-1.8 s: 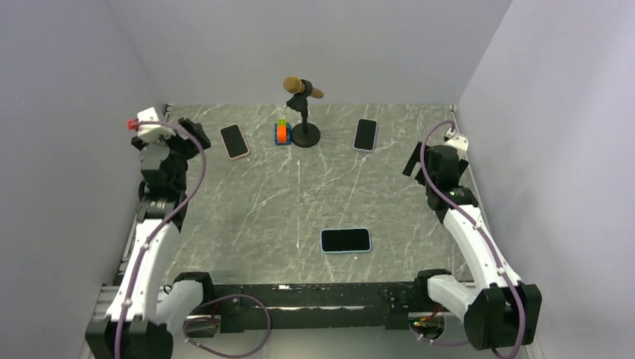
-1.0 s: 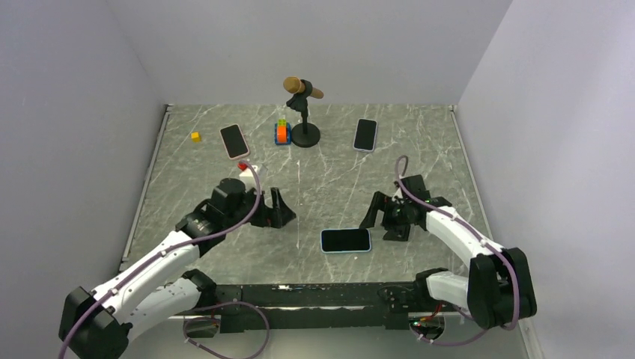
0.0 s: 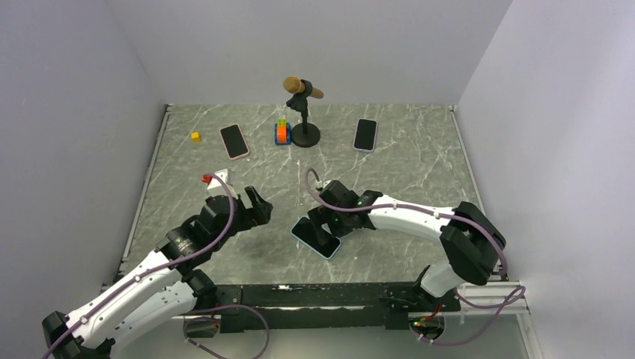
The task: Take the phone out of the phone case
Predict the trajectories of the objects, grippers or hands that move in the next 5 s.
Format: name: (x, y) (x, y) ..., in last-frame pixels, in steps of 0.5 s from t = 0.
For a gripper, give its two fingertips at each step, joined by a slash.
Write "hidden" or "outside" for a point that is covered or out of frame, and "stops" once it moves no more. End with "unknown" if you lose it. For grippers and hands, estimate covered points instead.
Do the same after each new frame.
black phone: (316, 238) (315, 240) (310, 243) (312, 238) (314, 233) (309, 228) (302, 221) (305, 219) (303, 220) (303, 217) (297, 211)
light blue phone case: (316, 238) (315, 240) (310, 243) (312, 238) (314, 233) (309, 228) (302, 221) (305, 219) (303, 220) (303, 217) (297, 211)
robot's left gripper: (244, 211)/(270, 205) (233, 214)/(261, 206) (233, 216)/(260, 206) (256, 225)/(280, 215) (284, 226)/(303, 217) (293, 224)/(305, 218) (299, 214)/(301, 214) (302, 209)/(304, 209) (304, 208)/(306, 210) (305, 206)/(305, 206) (299, 198)/(299, 198)
robot's right gripper: (320, 240)/(344, 229) (308, 253)/(328, 235) (298, 248)/(315, 234) (310, 237)/(329, 229) (305, 232)/(323, 225) (298, 229)/(315, 221) (294, 229)/(316, 218) (304, 230)/(319, 222) (302, 229)/(303, 228) (302, 231)/(306, 226) (309, 240)/(309, 237)

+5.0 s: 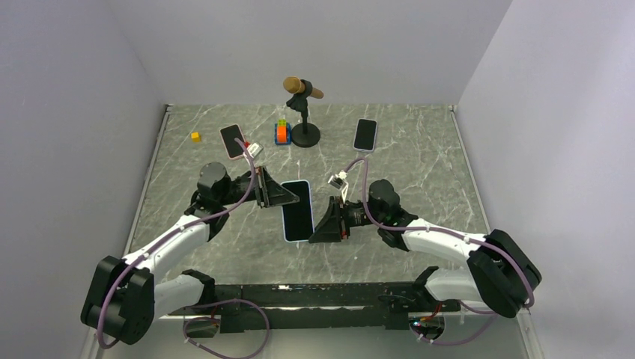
black phone: (297, 210) (295, 208) (290, 211) (292, 204) (291, 206) (277, 200) stops
light blue phone case: (297, 210) (295, 208) (290, 211) (292, 204) (291, 206) (277, 200) stops
robot's left gripper: (299, 198)/(299, 198) (298, 196)/(298, 195) (295, 198)/(295, 197) (302, 189)/(301, 188) (296, 188)/(297, 188) (275, 181)/(276, 180) (277, 183)/(278, 182) stops
robot's right gripper: (308, 240)/(308, 237) (305, 238)/(305, 235) (301, 242)/(301, 238) (300, 235)/(301, 230) (316, 220)/(329, 215) (306, 211)/(317, 208) (296, 215)/(299, 214) (291, 224)/(295, 223) (289, 223)/(294, 222) (286, 223)/(290, 222) (283, 225)/(286, 225)

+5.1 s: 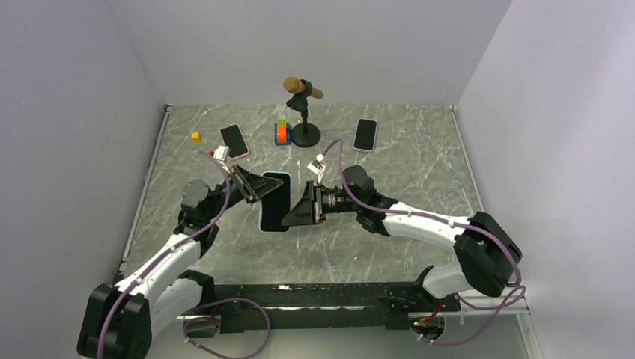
black phone: (275, 201) (288, 192) (302, 180) (305, 177) (305, 178) (306, 178) (306, 182) (316, 187) (356, 180) (374, 188) (408, 189)
light blue phone case: (275, 201) (288, 192) (302, 180) (305, 177) (305, 178) (306, 178) (303, 180) (290, 187) (304, 252) stops
robot's left gripper: (283, 182)/(283, 181) (287, 180)/(288, 179) (286, 196)/(290, 198) (286, 202)/(289, 206) (287, 202)/(290, 206) (292, 194)/(294, 195) (297, 194)/(298, 194) (285, 194)/(286, 194) (297, 259)/(298, 259) (296, 260)/(297, 259) (286, 262)/(305, 249)
robot's right gripper: (281, 222)/(284, 223) (283, 213)/(283, 213) (304, 192)/(304, 192) (305, 192)/(305, 192) (305, 193)/(305, 193) (305, 194)/(305, 194) (306, 199)/(306, 199) (315, 202)/(316, 202) (351, 193)/(352, 193) (366, 198)/(367, 199) (399, 193)/(399, 194)

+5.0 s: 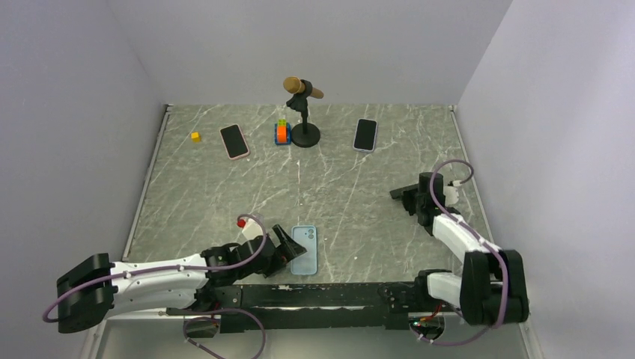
black phone: (411, 189) (421, 175) stops
phone in lilac case: (365, 135) (365, 135) (365, 135) (365, 135) (364, 135) (360, 134) (370, 169) (368, 175) (356, 187) (332, 197) (317, 205)
robot's left gripper: (285, 262)/(304, 249) (271, 249)/(292, 239) (272, 227)/(296, 226) (267, 212)/(294, 215) (265, 221)/(291, 223) (267, 223)/(293, 225) (275, 224)/(301, 227) (281, 225)/(306, 226) (292, 219)/(311, 213) (292, 208)/(310, 201) (292, 198)/(312, 192)
robot's right gripper: (402, 193)/(402, 194) (411, 172)/(411, 174) (416, 170)/(421, 193) (370, 144)/(391, 155) (354, 136)/(376, 142) (353, 142)/(368, 144) (357, 176)/(382, 178) (360, 171)/(378, 173) (348, 182)/(365, 182) (325, 199)/(338, 199) (309, 212)/(322, 208)

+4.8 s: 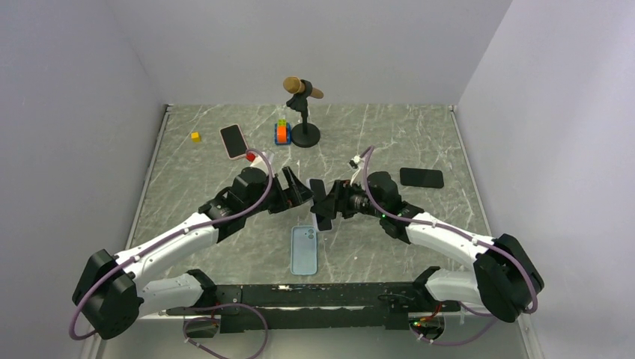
phone in lilac case: (319, 204) (311, 206) (308, 206) (300, 209) (282, 204) (276, 196) (270, 182) (267, 178) stops
robot's left gripper: (293, 200)/(314, 194) (291, 196)/(308, 191) (306, 195)/(312, 194) (302, 197)/(305, 197) (277, 191)/(279, 191) (273, 189)/(274, 188) (261, 171)/(261, 170) stops
robot's right gripper: (312, 208)/(325, 205) (303, 211)/(316, 207) (299, 211)/(313, 205) (297, 213)/(316, 204) (299, 208)/(317, 204) (299, 212)/(308, 212) (288, 204)/(292, 206) (287, 201)/(290, 200) (283, 198)/(285, 194) (279, 203)/(281, 199) (276, 205)/(277, 205)

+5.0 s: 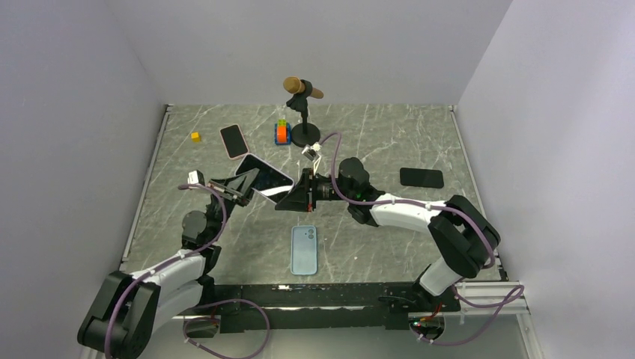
phone in lilac case: (265, 178) (265, 179) (265, 177) (268, 178) (271, 180) (278, 185) (278, 188) (278, 192) (276, 193) (273, 193) (269, 193)
robot's left gripper: (259, 170)/(258, 169) (261, 172)/(259, 170) (263, 170)/(260, 167) (267, 175)/(266, 173) (268, 177)/(269, 176) (278, 181)/(278, 180) (278, 183)/(278, 183) (278, 184)/(278, 184) (276, 185)/(275, 185) (276, 187)/(275, 187) (268, 182)/(269, 183)
robot's right gripper: (276, 205)/(277, 205) (277, 207)/(277, 205) (278, 205)/(278, 201) (282, 215)/(289, 194) (303, 215)/(318, 201) (308, 203)/(312, 199) (296, 215)/(297, 213) (296, 219)/(295, 217) (294, 220)/(293, 217) (294, 221)/(292, 218) (296, 216)/(309, 204)

